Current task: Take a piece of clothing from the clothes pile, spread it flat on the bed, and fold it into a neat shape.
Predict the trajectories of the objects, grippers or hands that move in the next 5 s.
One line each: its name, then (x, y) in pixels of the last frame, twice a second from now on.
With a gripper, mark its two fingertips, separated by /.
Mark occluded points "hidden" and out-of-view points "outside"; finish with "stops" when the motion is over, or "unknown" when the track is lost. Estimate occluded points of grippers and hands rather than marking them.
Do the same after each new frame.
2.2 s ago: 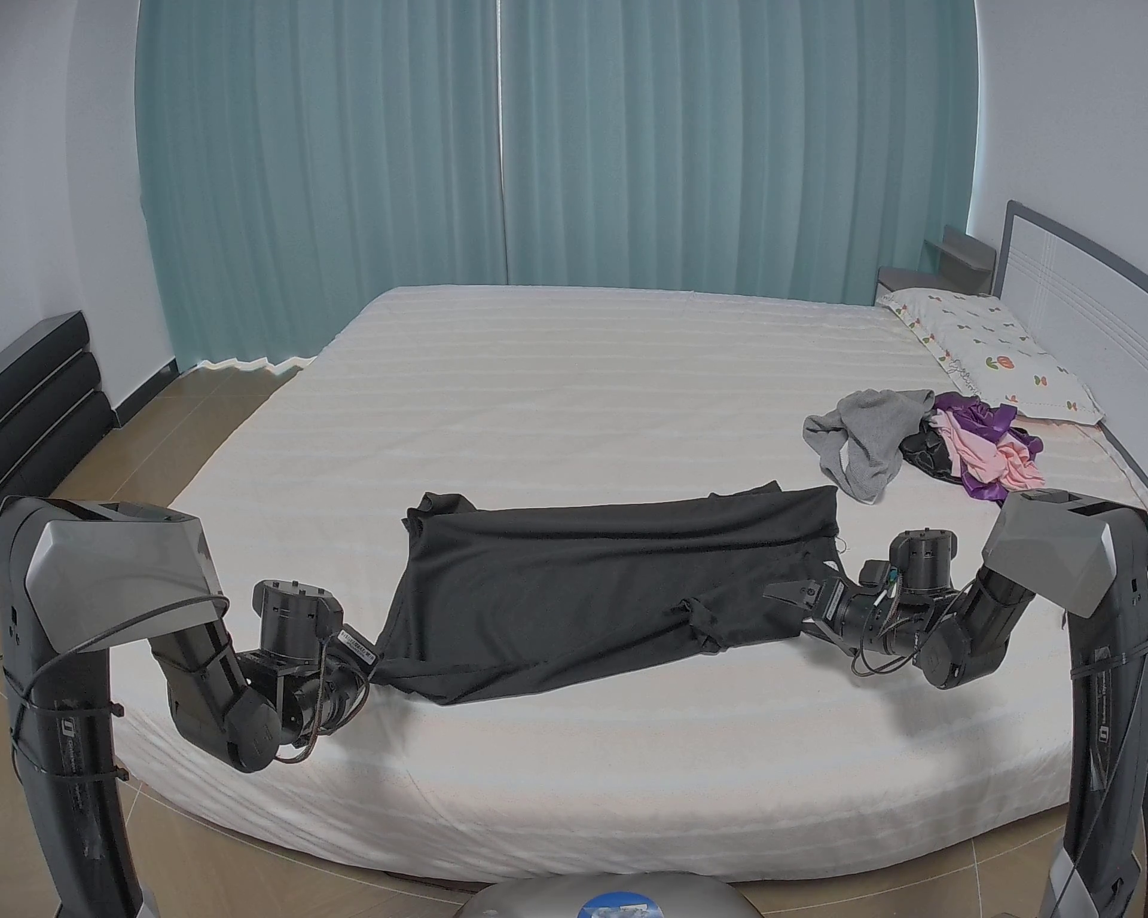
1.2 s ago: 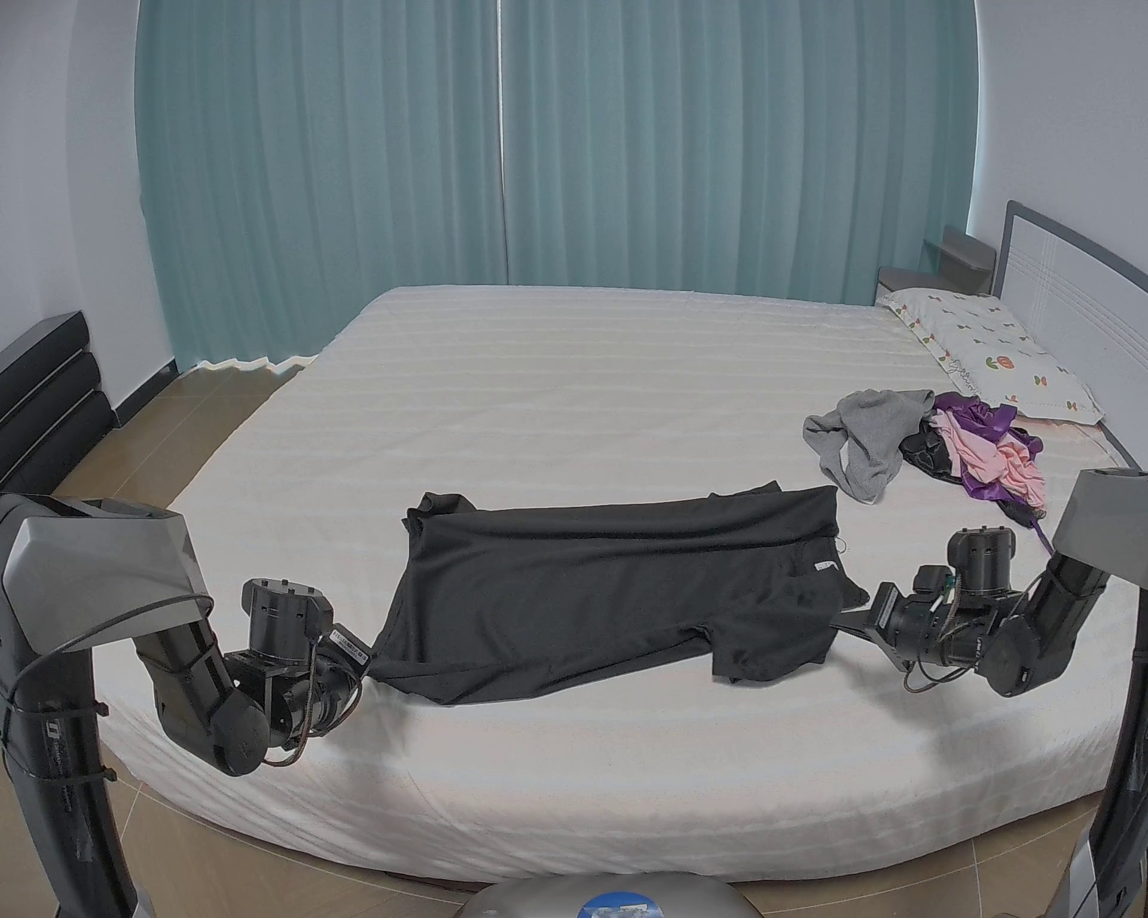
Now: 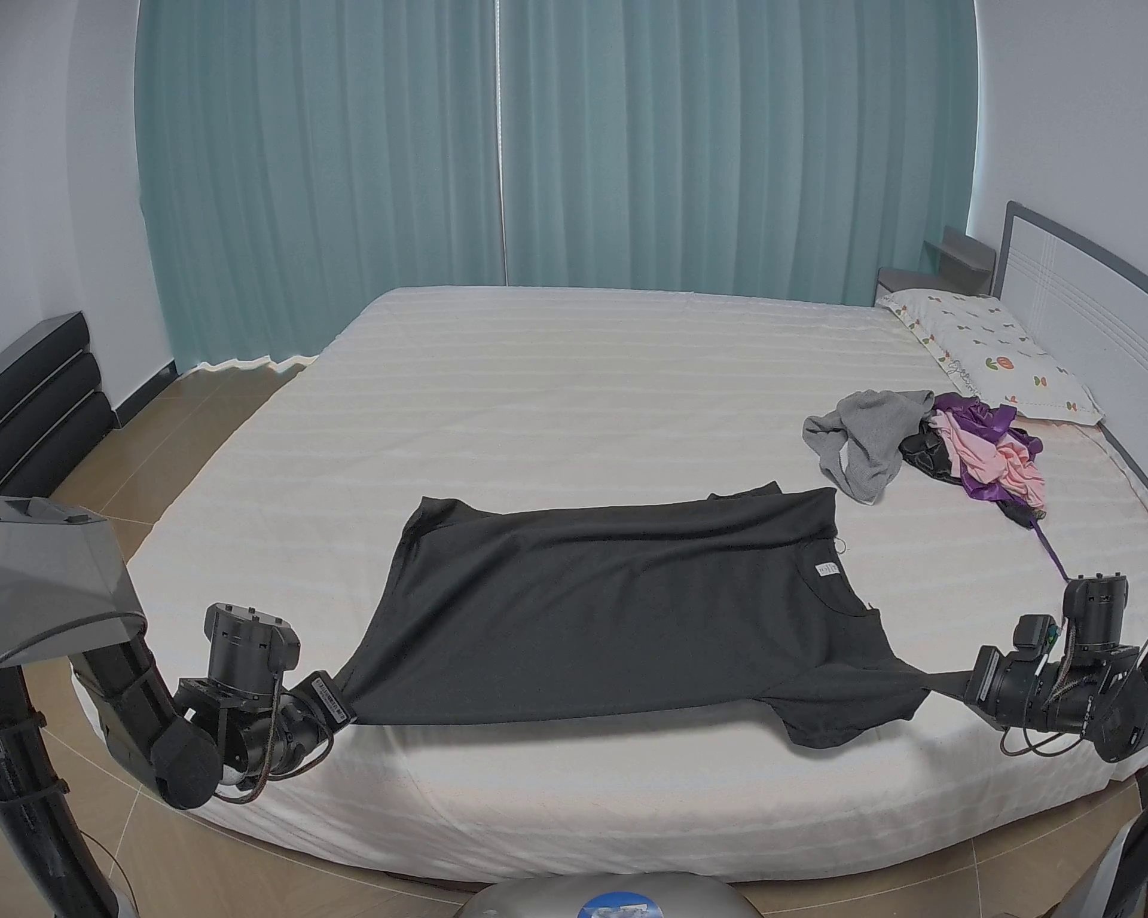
black T-shirt: (621, 615) (624, 630) stops
robot's left gripper: (332, 713)/(336, 710) (336, 735)/(340, 733) (343, 740)/(347, 738) stops
robot's right gripper: (926, 684)/(928, 685) (925, 738)/(927, 739) (887, 715)/(934, 724) (871, 674)/(909, 692) (884, 678)/(886, 679) (870, 674)/(903, 694) (875, 667)/(885, 673) (876, 629)/(878, 630) (854, 606)/(887, 628) (869, 651)/(904, 678) (840, 707)/(881, 725)

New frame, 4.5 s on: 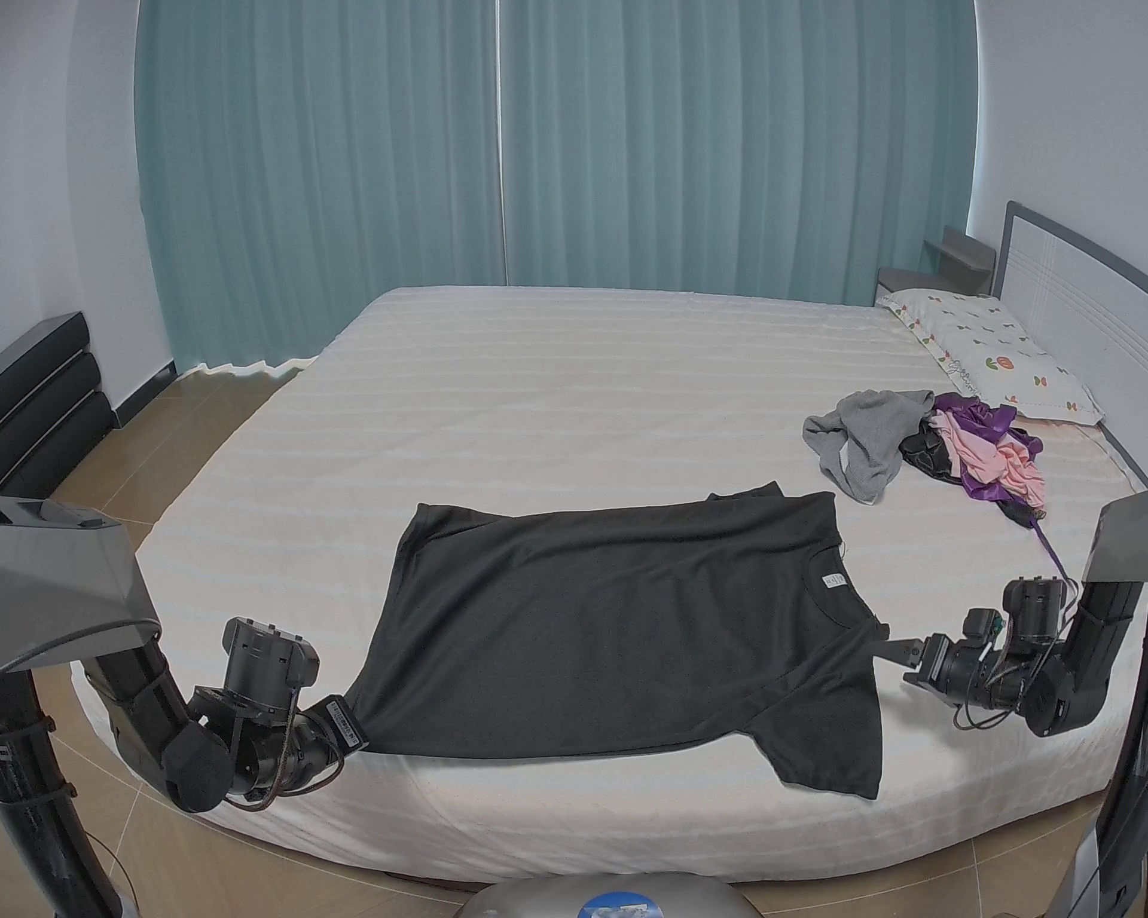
black T-shirt: (622, 631) (622, 631) (622, 631) (625, 637) (628, 645) (629, 651) (631, 656) (631, 660) (631, 660) (645, 660) (657, 682)
robot's left gripper: (344, 739)/(348, 737) (346, 741)/(350, 739) (346, 743)/(350, 741) (342, 748)/(346, 746) (336, 766)/(341, 765) (348, 793)/(353, 792) (353, 801)/(358, 800) (314, 792)/(392, 770) (301, 742)/(373, 710) (306, 741)/(377, 706) (315, 740)/(383, 700)
robot's right gripper: (869, 651)/(904, 678) (840, 707)/(881, 725) (857, 718)/(868, 722) (896, 732)/(899, 733) (924, 746)/(926, 747) (922, 769)/(924, 770) (903, 768)/(923, 768) (901, 728)/(948, 736) (901, 680)/(938, 708) (883, 674)/(918, 706) (876, 681)/(912, 712)

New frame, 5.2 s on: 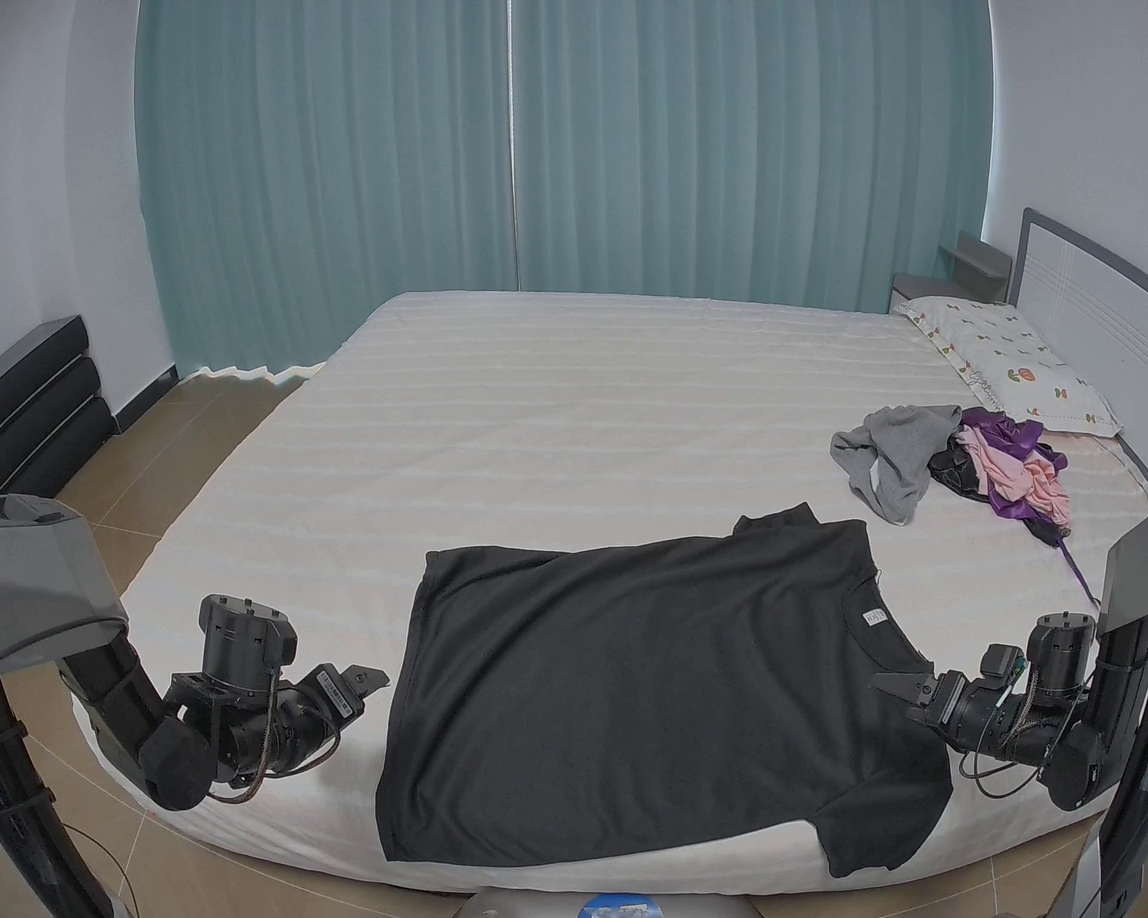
robot's left gripper: (321, 732)/(384, 683) (340, 671)/(396, 614) (371, 589)/(417, 531) (392, 569)/(435, 516) (422, 586)/(466, 536) (418, 587)/(463, 540) (423, 553)/(425, 550) (403, 513)/(406, 510) (402, 507)/(405, 504) (401, 513)/(404, 510) (399, 517)/(402, 515)
robot's right gripper: (874, 683)/(910, 715) (873, 686)/(908, 718) (873, 686)/(906, 721) (860, 697)/(895, 733) (854, 698)/(889, 733) (851, 700)/(886, 734) (852, 697)/(887, 732) (855, 619)/(888, 656) (836, 542)/(872, 584) (831, 518)/(869, 559) (826, 515)/(866, 550)

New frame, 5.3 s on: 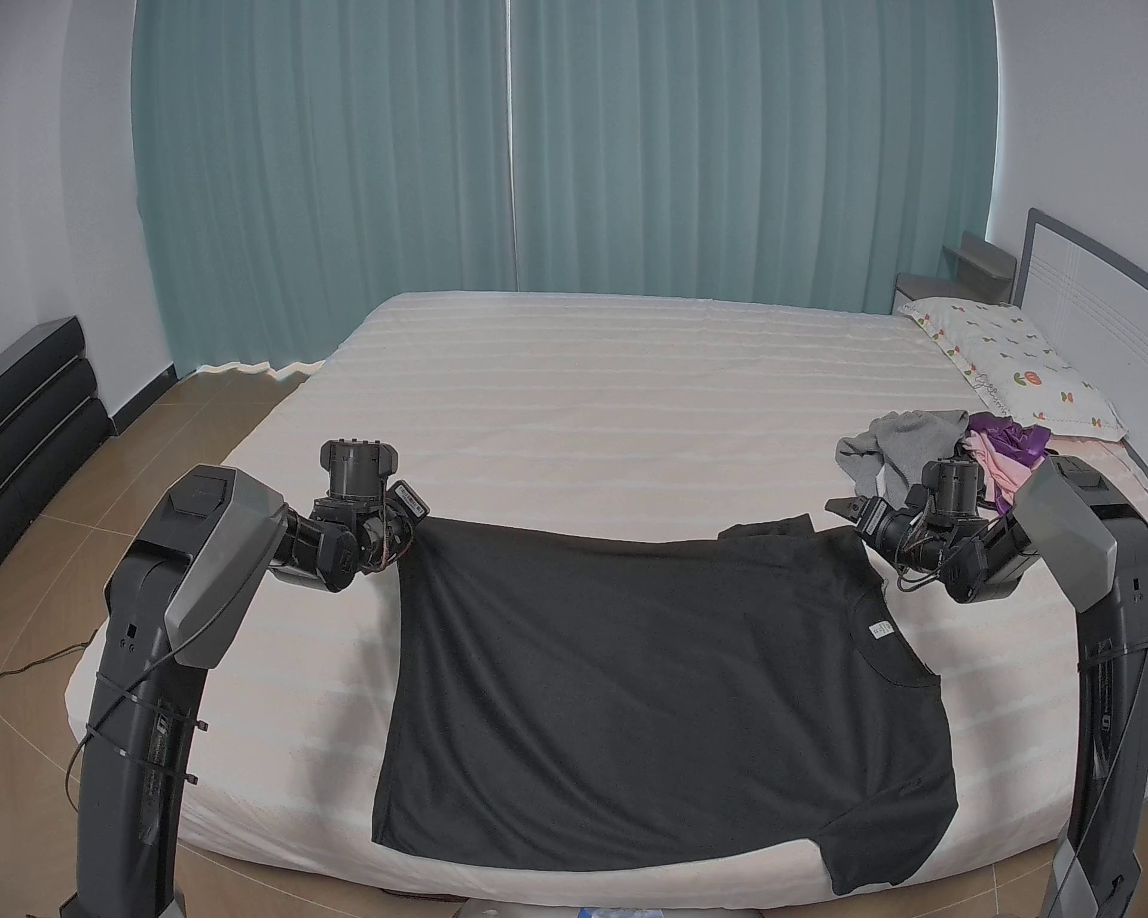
black T-shirt: (651, 699) (651, 695) (651, 676) (652, 662) (653, 675) (653, 680) (652, 675) (651, 667) (645, 651) (637, 633) (597, 638)
robot's left gripper: (400, 519)/(402, 516) (399, 521)/(402, 518) (393, 512)/(396, 509) (394, 487)/(397, 484) (407, 517)/(418, 508) (366, 537)/(415, 491) (334, 596)/(384, 540) (326, 691)/(380, 628) (335, 721)/(381, 656) (343, 746)/(389, 682) (321, 751)/(370, 695)
robot's right gripper: (830, 511)/(869, 547) (833, 530)/(858, 551) (858, 507)/(860, 509) (870, 488)/(872, 491) (856, 512)/(868, 526) (859, 504)/(895, 547) (878, 552)/(913, 598) (896, 630)/(934, 673) (894, 672)/(934, 712) (889, 683)/(929, 722) (884, 691)/(924, 729)

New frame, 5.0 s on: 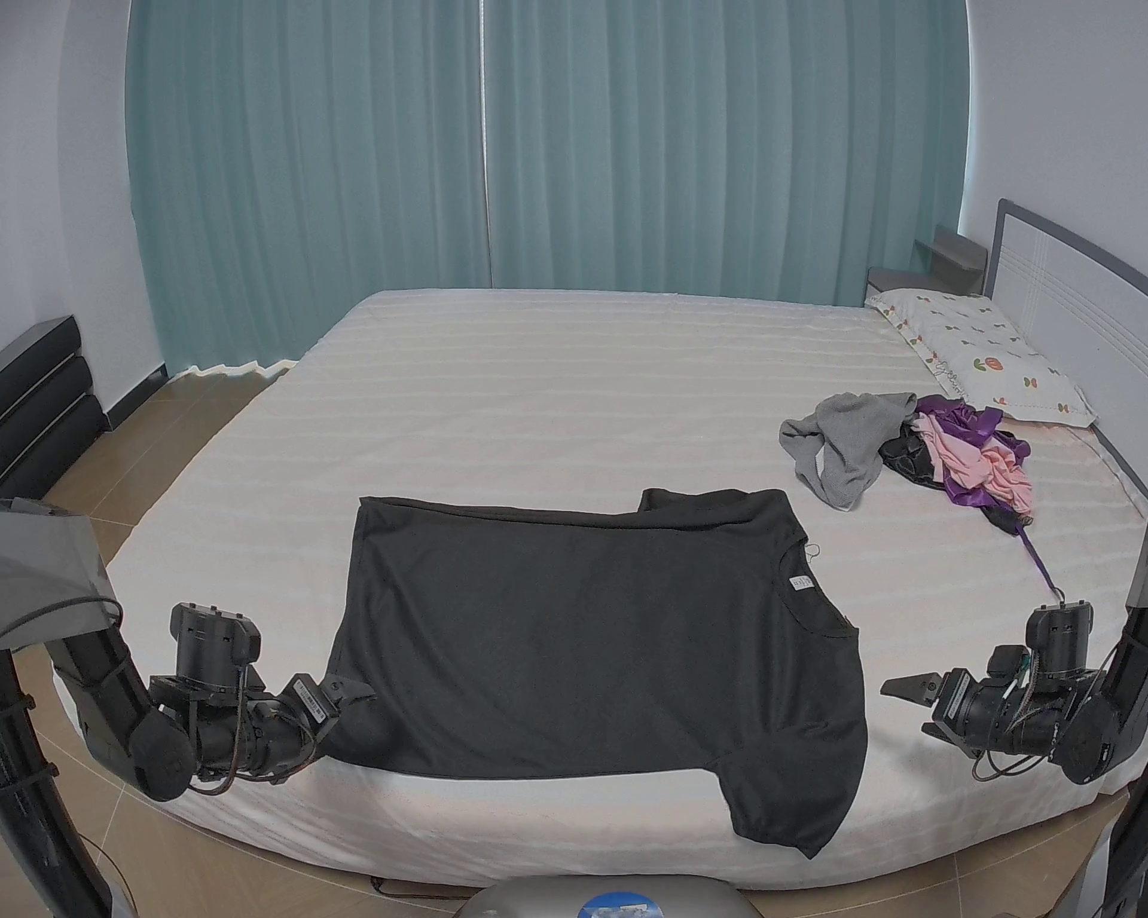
robot's left gripper: (321, 751)/(370, 695) (301, 760)/(353, 713) (307, 752)/(360, 706) (305, 747)/(360, 703) (318, 741)/(321, 738) (300, 738)/(302, 735) stops
robot's right gripper: (884, 691)/(924, 729) (879, 703)/(920, 739) (879, 697)/(920, 732) (876, 696)/(918, 729) (873, 703)/(916, 733) (853, 708)/(897, 734) (841, 705)/(872, 721) (850, 674)/(852, 675) (837, 661)/(867, 681) (848, 691)/(886, 719) (816, 746)/(858, 768)

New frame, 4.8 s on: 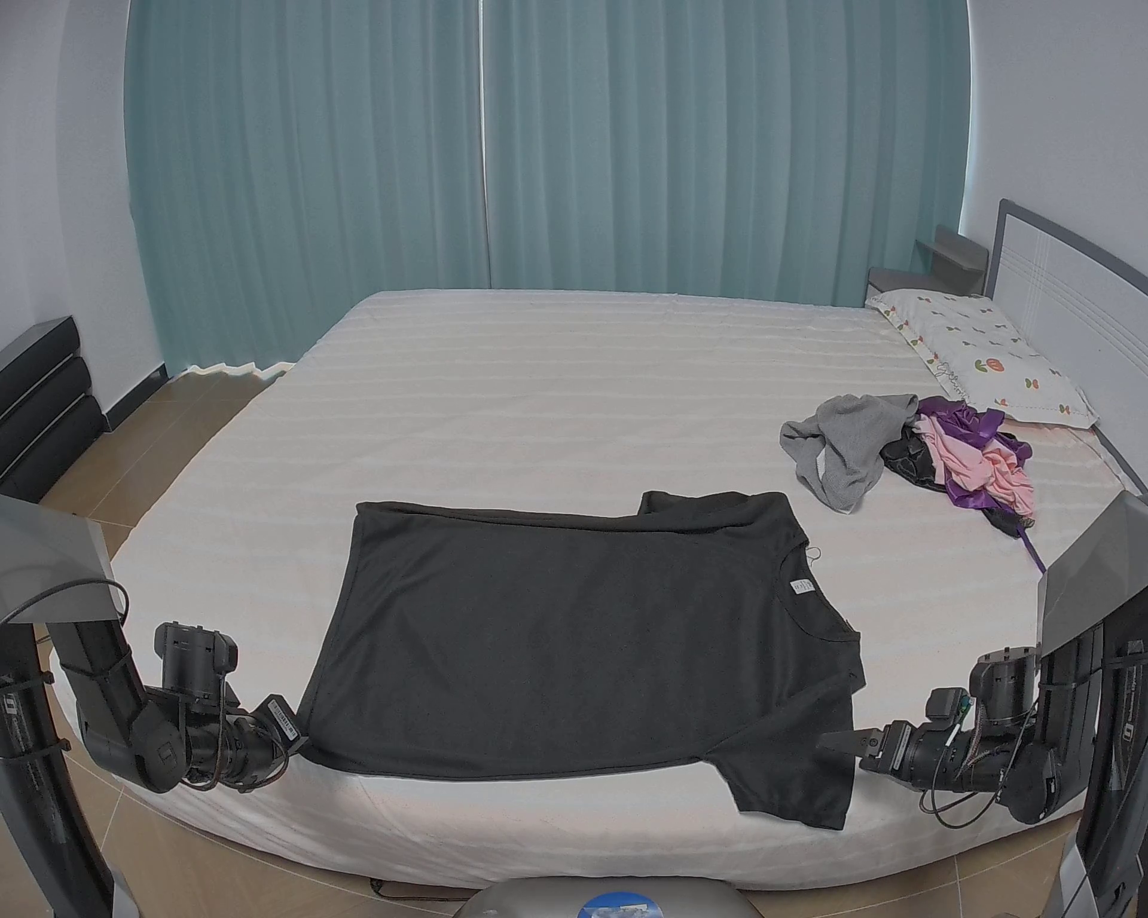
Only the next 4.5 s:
black T-shirt: (592, 640) (592, 640) (592, 640) (594, 640) (594, 642) (597, 662) (597, 678) (597, 691) (597, 704) (597, 717)
robot's left gripper: (304, 745)/(307, 743) (304, 746)/(307, 743) (305, 745)/(308, 742) (304, 745)/(307, 742) (296, 747)/(299, 744) (290, 775)/(294, 774) (283, 802)/(287, 802) (281, 818)/(286, 818) (275, 828)/(279, 829) (267, 848)/(272, 849)
robot's right gripper: (823, 741)/(864, 764) (813, 733)/(855, 756) (837, 750)/(839, 752) (868, 742)/(870, 743) (885, 756)/(887, 758) (903, 774)/(906, 775) (911, 793)/(914, 793) (918, 820)/(922, 820) (926, 833)/(929, 832) (935, 846)/(938, 845)

